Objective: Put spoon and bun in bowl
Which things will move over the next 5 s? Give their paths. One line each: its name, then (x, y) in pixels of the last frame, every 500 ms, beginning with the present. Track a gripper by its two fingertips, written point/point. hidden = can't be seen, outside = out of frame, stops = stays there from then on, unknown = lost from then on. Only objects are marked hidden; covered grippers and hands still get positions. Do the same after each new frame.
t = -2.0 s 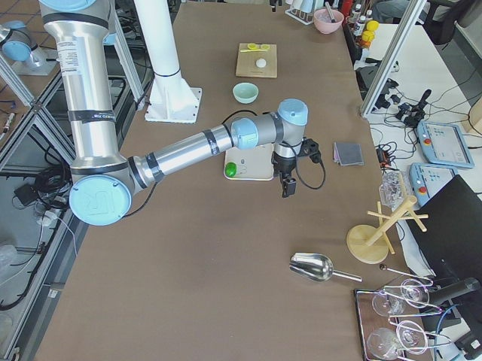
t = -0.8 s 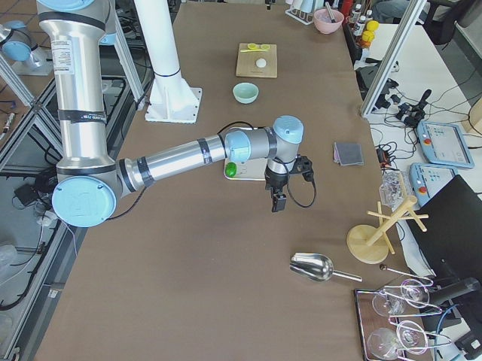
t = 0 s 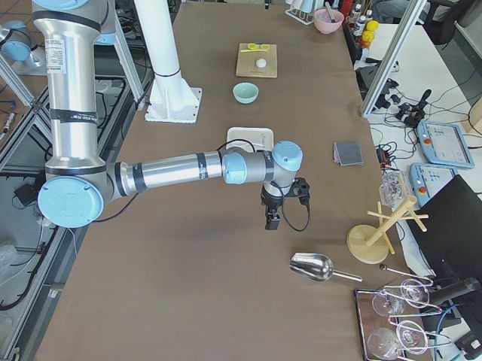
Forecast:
white spoon: (246, 144) (246, 144) (246, 144) (246, 144) (246, 144) (246, 144) (246, 143) (247, 142) (252, 136) (254, 117) (252, 102)
left gripper: (267, 229)/(275, 229) (271, 218)/(278, 219) (270, 203)/(275, 203) (257, 176)/(262, 176) (246, 151)/(248, 150) (245, 149)/(248, 148) (245, 147)/(247, 147) (246, 145)/(248, 144) (251, 139)/(253, 138) (253, 118)/(255, 117) (250, 103)/(252, 102)

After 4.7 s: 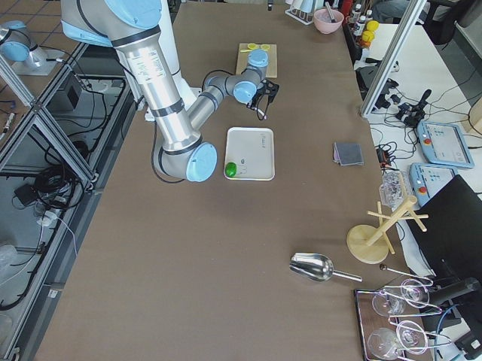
white spoon: (255, 111) (251, 98) (249, 90) (248, 94) (248, 95) (247, 95) (247, 95) (247, 96) hidden hidden hidden
left gripper: (253, 111)/(255, 111) (249, 98)/(251, 98) (246, 90)/(248, 91) (247, 94)/(250, 95) (249, 97)/(252, 99) (250, 102)/(253, 103) (252, 106)/(255, 108) (252, 111)/(256, 112) (253, 115)/(257, 117) (256, 123)/(261, 125) (269, 143)/(273, 144)
right gripper: (268, 11)/(271, 11) (268, 13)/(271, 13) (267, 19)/(270, 19) (265, 38)/(268, 38) (263, 49)/(267, 49) (262, 55)/(266, 55) (260, 60)/(265, 60) (254, 67)/(260, 67) (245, 75)/(250, 75) (240, 78)/(246, 78) (254, 67)/(259, 67)

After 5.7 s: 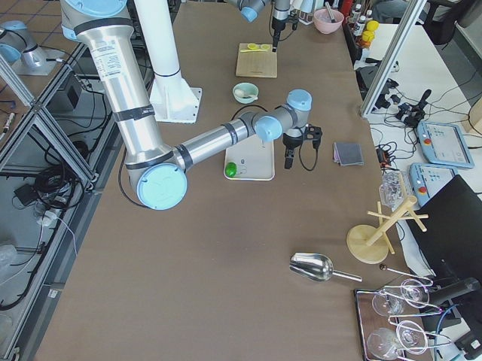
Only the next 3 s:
left gripper: (285, 168)/(290, 169) (295, 235)/(301, 236) (297, 271)/(304, 272) (295, 285)/(302, 286) (293, 294)/(301, 295) stops
right gripper: (273, 52)/(276, 52) (282, 20)/(285, 20) outside outside outside outside outside

